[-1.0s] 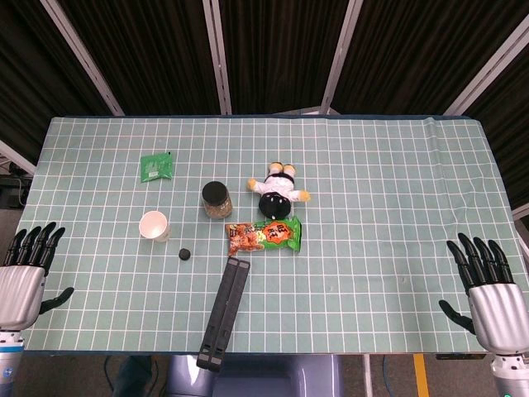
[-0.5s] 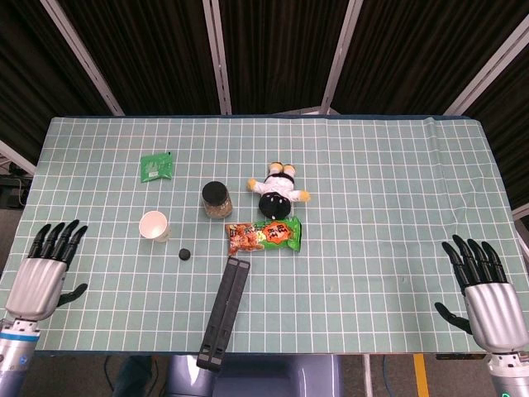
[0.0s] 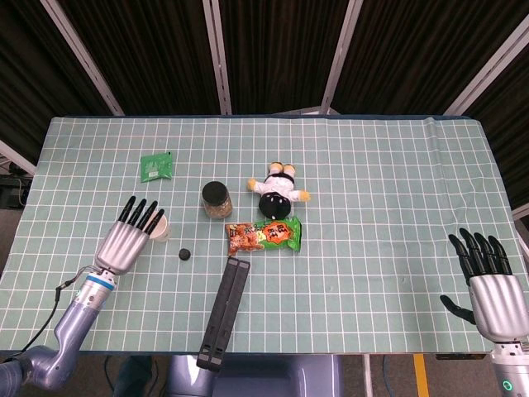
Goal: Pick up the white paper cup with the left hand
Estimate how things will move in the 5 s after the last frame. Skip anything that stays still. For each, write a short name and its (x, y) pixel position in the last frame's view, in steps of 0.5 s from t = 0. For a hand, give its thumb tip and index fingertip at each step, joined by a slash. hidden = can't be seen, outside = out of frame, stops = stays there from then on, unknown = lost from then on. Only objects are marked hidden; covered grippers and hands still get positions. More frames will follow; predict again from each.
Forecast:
white paper cup: (155, 227) (155, 227) (153, 227) (148, 225) (143, 223) (139, 220) (141, 215) (140, 213) (139, 213) (136, 218) (159, 214)
left robot hand: (149, 238)/(163, 210) (166, 237)/(181, 212) (162, 237)/(176, 222) (154, 235)/(162, 219) (143, 234)/(138, 212) (144, 240)/(136, 189) (133, 237)/(149, 188) (149, 231)/(163, 194) (146, 227)/(160, 198) (144, 230)/(158, 204) (170, 225)/(164, 201)

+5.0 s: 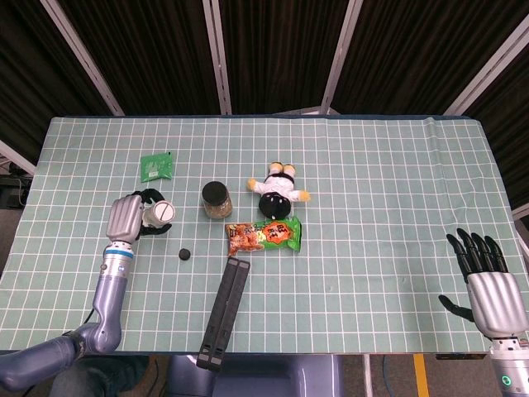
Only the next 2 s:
white paper cup: (159, 214) (175, 229) (186, 243) (183, 248) (183, 251)
left robot hand: (170, 225)/(164, 201) (181, 237)/(174, 213) (192, 251)/(185, 227) (187, 256)/(180, 220) (184, 257)/(171, 204)

